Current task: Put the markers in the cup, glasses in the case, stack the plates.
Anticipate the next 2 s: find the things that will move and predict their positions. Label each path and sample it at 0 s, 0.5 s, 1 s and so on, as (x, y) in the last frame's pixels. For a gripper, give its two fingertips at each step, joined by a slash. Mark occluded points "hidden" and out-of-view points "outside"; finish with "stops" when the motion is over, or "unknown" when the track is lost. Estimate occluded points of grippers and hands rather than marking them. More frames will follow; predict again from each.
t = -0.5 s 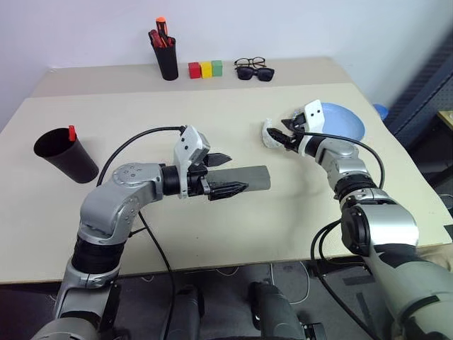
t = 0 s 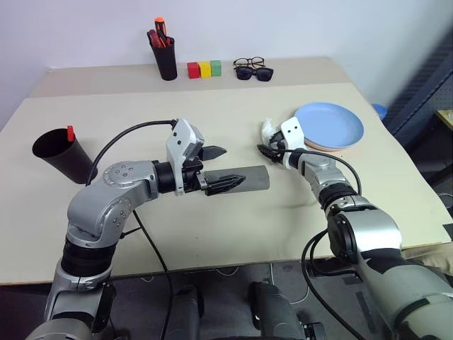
crumpled white tissue: (271, 134) (287, 111) (303, 88) (330, 122) (341, 134)
left gripper: (246, 177)/(227, 151) (248, 174)/(228, 149) (250, 170)/(229, 146) (247, 157)/(222, 137) (212, 166)/(186, 148)
right gripper: (257, 146)/(270, 137) (276, 126)/(286, 118) (295, 105)/(302, 99) (317, 101)/(329, 97) (331, 151)/(349, 138)

